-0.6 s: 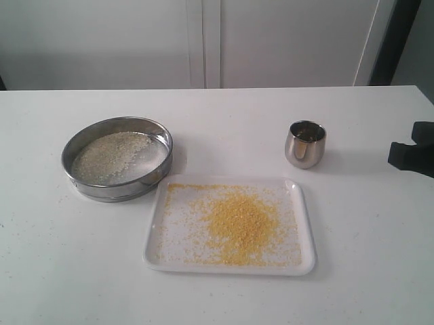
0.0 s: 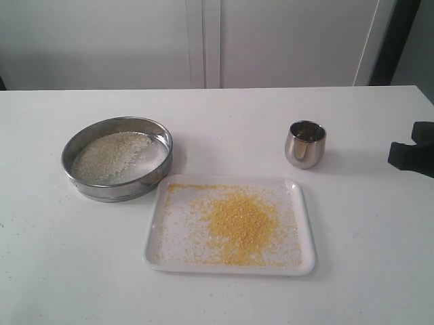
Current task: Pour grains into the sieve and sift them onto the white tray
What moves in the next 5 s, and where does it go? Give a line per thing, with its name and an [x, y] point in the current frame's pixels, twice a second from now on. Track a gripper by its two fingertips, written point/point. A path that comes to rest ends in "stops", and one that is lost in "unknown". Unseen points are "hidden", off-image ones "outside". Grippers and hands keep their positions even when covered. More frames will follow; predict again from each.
robot's right gripper: [418, 130]/[418, 130] [418, 130]/[418, 130] [418, 130]/[418, 130] [418, 130]/[418, 130] [418, 130]/[418, 130] [430, 117]/[431, 117] outside outside outside outside outside

